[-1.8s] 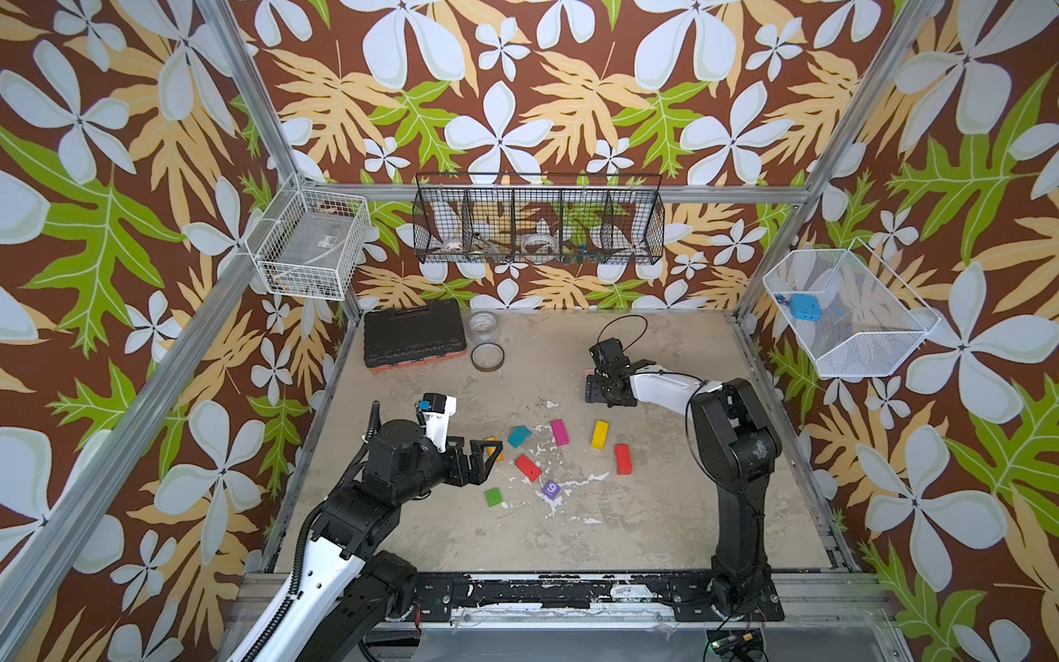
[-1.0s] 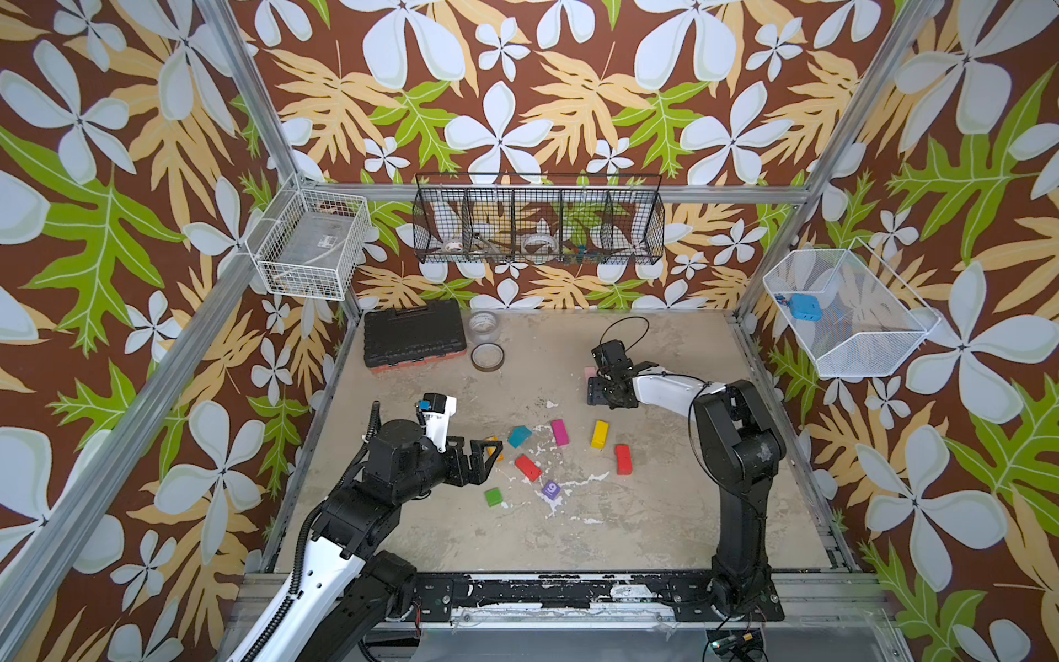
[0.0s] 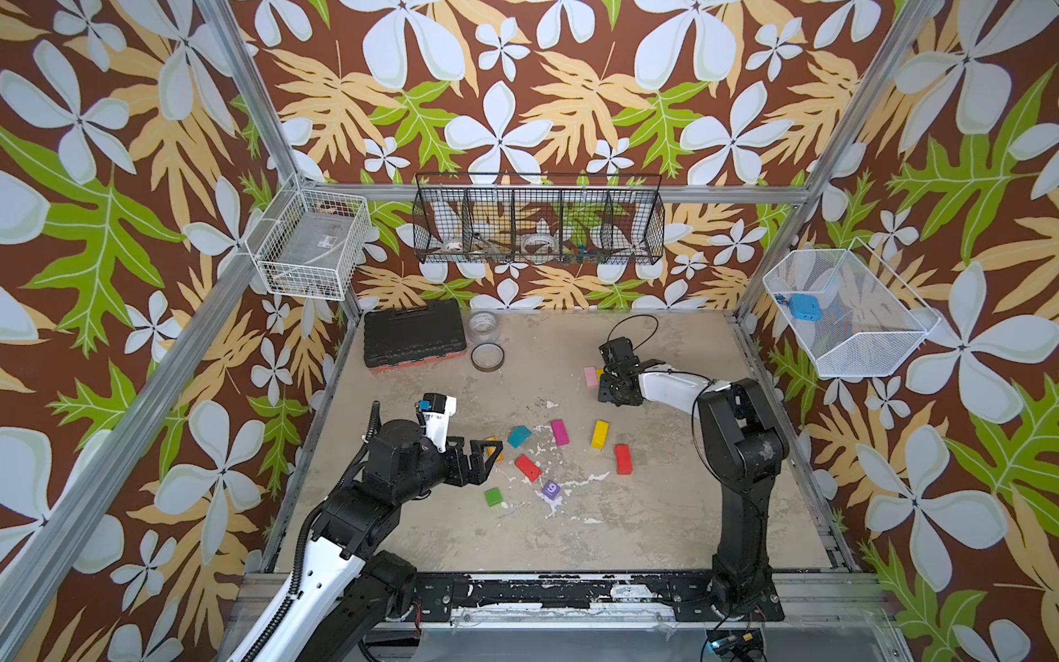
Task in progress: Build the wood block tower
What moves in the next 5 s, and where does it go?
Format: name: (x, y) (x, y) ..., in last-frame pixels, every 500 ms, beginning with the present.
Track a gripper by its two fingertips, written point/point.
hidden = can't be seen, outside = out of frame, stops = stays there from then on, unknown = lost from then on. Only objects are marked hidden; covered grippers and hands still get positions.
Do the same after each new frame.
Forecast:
robot's left gripper: (466, 441)/(502, 446) (466, 441)/(502, 446) (466, 441)/(502, 446) (466, 442)/(502, 446) (467, 442)/(502, 446) (467, 442)/(502, 446) (467, 442)/(502, 447) (468, 442)/(503, 447) (466, 436)/(504, 438) (489, 406)/(519, 391) (505, 410)/(533, 399)
robot's right gripper: (605, 395)/(625, 397) (604, 392)/(625, 394) (601, 401)/(630, 403) (585, 394)/(616, 394) (584, 388)/(614, 388) (585, 376)/(611, 376) (589, 377)/(609, 377) (589, 383)/(618, 384) (606, 387)/(640, 392) (630, 379)/(651, 384) (620, 400)/(637, 402)

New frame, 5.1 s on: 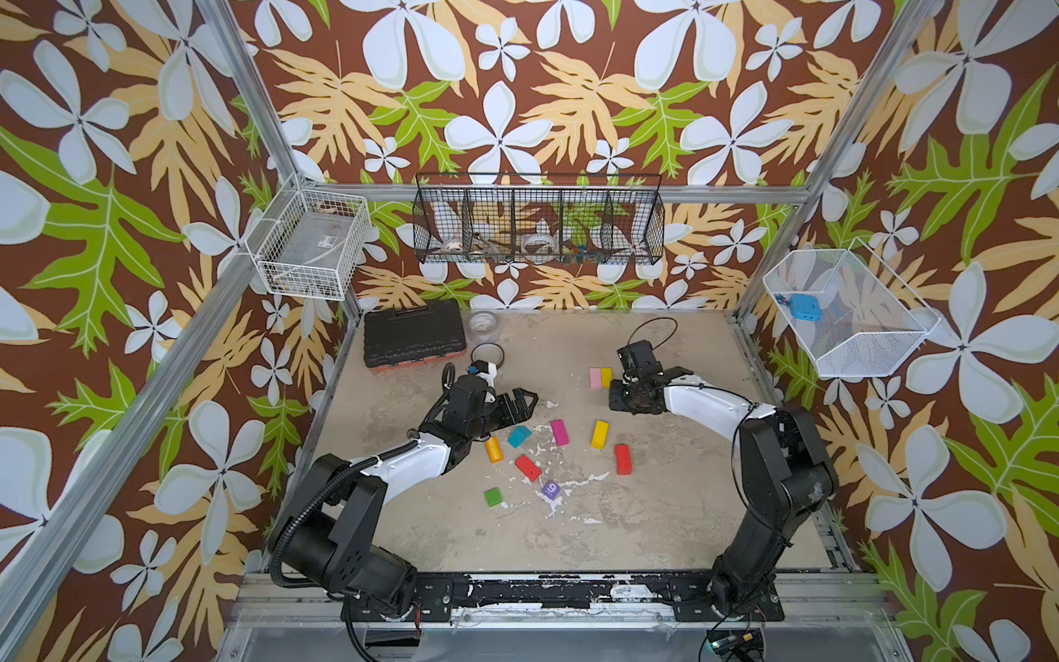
robot's left gripper: (508, 407)/(537, 397) (512, 408)/(540, 398) (512, 404)/(540, 395) (512, 403)/(540, 395) (512, 403)/(540, 395) (513, 403)/(541, 395) (513, 403)/(541, 395) (478, 399)/(509, 391) (457, 398)/(487, 388) stops
robot's right gripper: (611, 399)/(627, 401) (601, 397)/(614, 398) (600, 395)/(614, 396) (600, 394)/(614, 394) (600, 392)/(613, 392) (599, 391)/(613, 391) (598, 388)/(621, 389) (620, 413)/(649, 416) (609, 439)/(634, 438) (610, 458)/(631, 455) (616, 455)/(626, 454)

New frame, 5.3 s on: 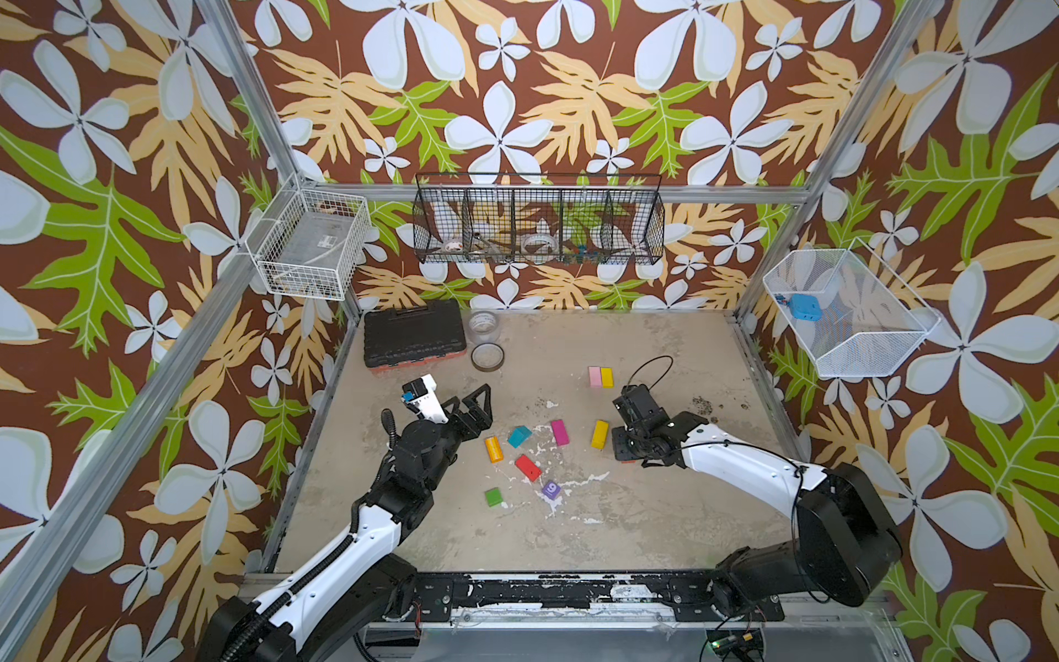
robot's right gripper: (619, 443)/(630, 442) (595, 360)/(606, 361) (601, 368)/(611, 368) (601, 358)/(611, 358) (606, 363)/(615, 362) stops

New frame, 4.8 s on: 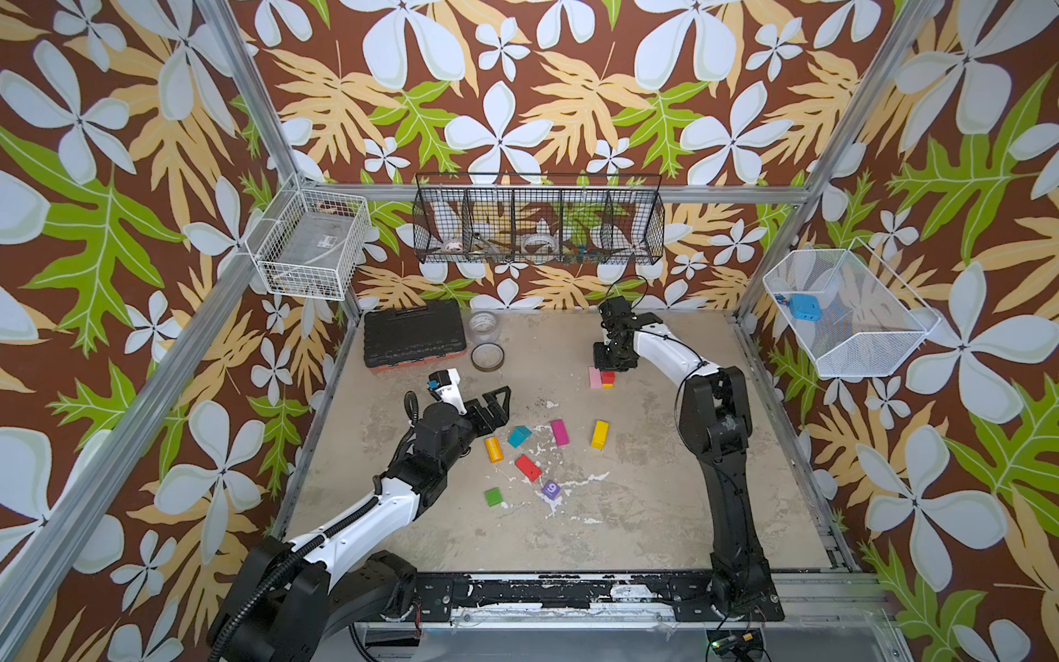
robot's right gripper: (600, 367)/(609, 367) (600, 367)/(610, 367) (598, 369)/(616, 369) (600, 375)/(618, 376) (602, 377)/(615, 377) (597, 376)/(616, 377) (584, 375)/(611, 375) (584, 376)/(611, 376) (584, 362)/(619, 361) (589, 373)/(627, 380) (569, 374)/(605, 377)

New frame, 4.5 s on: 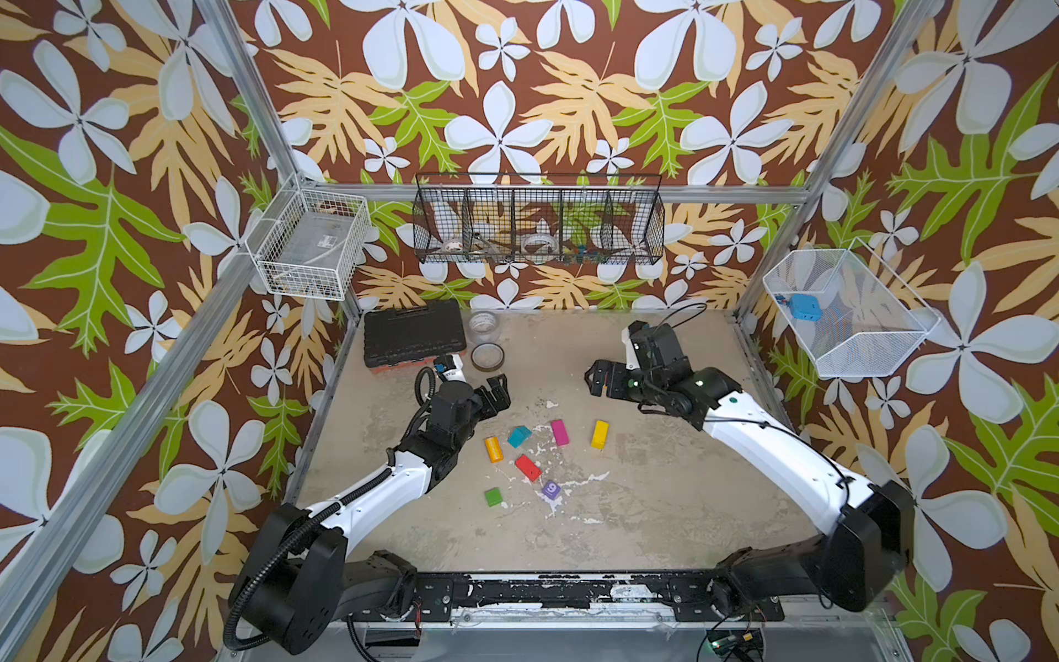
robot's left gripper: (469, 390)/(503, 377) (477, 384)/(513, 376) (508, 398)/(545, 400) (561, 431)/(588, 439) (584, 426)/(606, 430) (595, 431)/(614, 433) (596, 438)/(616, 441) (602, 441)/(618, 442) (603, 438)/(614, 437) stops
robot's right gripper: (585, 376)/(623, 382) (568, 375)/(604, 378) (551, 377)/(586, 380) (661, 367)/(701, 381) (648, 362)/(684, 373) (646, 366)/(683, 377) (645, 366)/(681, 376) (644, 366)/(680, 377) stops

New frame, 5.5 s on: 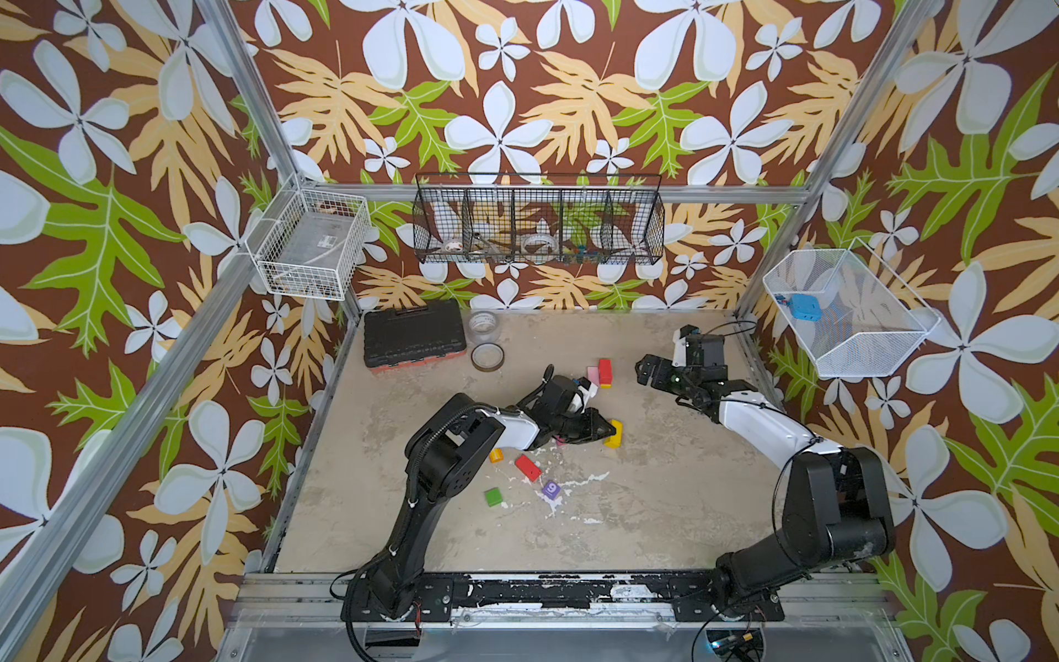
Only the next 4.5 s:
yellow arch block: (614, 434) (593, 405) (570, 370) (572, 354) (587, 358) (596, 366) stops
robot's left gripper: (611, 431)/(615, 430) (587, 404)/(590, 402) (566, 369)/(568, 367) (570, 352)/(572, 349) (586, 354)/(588, 351) (591, 369)/(594, 367) (593, 368)/(595, 366) (593, 370)/(595, 367) (592, 372)/(595, 367) (585, 370)/(600, 356)

